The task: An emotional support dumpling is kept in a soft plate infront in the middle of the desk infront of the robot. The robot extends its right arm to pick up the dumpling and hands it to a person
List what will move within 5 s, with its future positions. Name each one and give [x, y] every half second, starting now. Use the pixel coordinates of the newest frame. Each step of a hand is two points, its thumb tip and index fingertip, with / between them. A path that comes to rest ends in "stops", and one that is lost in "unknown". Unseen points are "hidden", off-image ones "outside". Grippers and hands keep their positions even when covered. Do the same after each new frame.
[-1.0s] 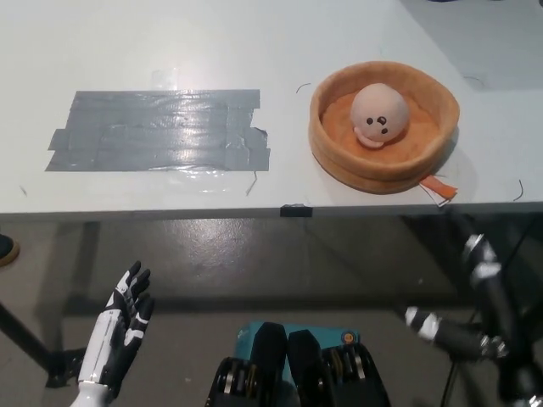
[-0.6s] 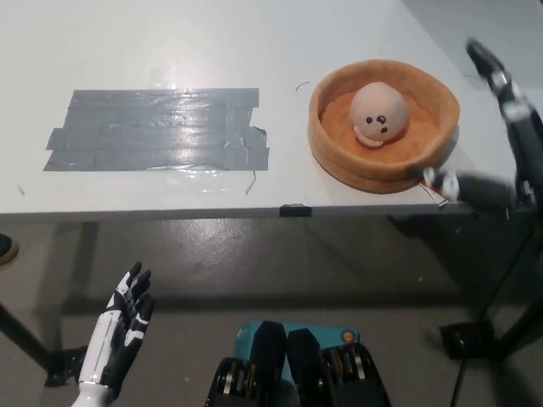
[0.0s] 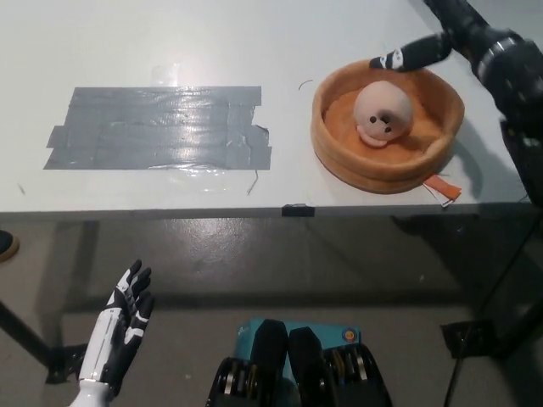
pink plush dumpling: [380, 114] [380, 114] [380, 114] [380, 114] [376, 119] [376, 122] [384, 120] [397, 67] [413, 11] hidden hidden
left robot hand: [150, 297]/[139, 260] [154, 285]/[140, 246] [153, 284]/[139, 243] [154, 283]/[140, 242] [157, 278]/[142, 237] [158, 271]/[144, 229] [156, 264]/[144, 222] stops
right robot hand: [371, 64]/[399, 0] [358, 107]/[365, 31] [372, 139]/[374, 67] [370, 143]/[372, 73] [365, 140]/[373, 83] [363, 133]/[380, 89] [367, 129]/[392, 86] [386, 54]/[415, 37] [416, 0]/[441, 0] outside outside

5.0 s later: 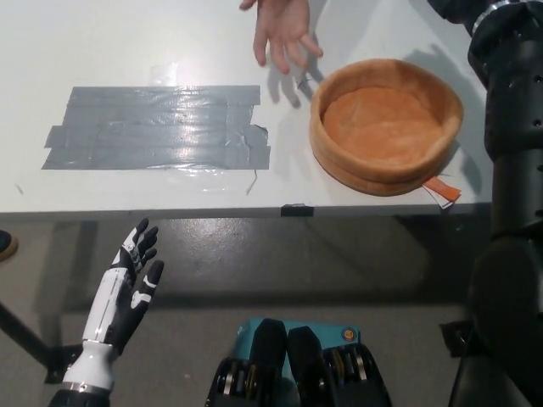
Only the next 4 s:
pink plush dumpling: hidden [337, 3] [321, 34] [292, 11] hidden hidden hidden hidden hidden
right robot hand: outside [329, 0]/[356, 0] [302, 27]/[333, 0] [272, 24]/[310, 0] [278, 14]/[314, 0] outside [320, 73]/[374, 34] [353, 216]/[402, 119] [374, 277]/[433, 172]
human hand: [242, 8]/[262, 64] [248, 33]/[279, 88] [277, 8]/[288, 64] [259, 0]/[272, 44] outside outside outside outside outside

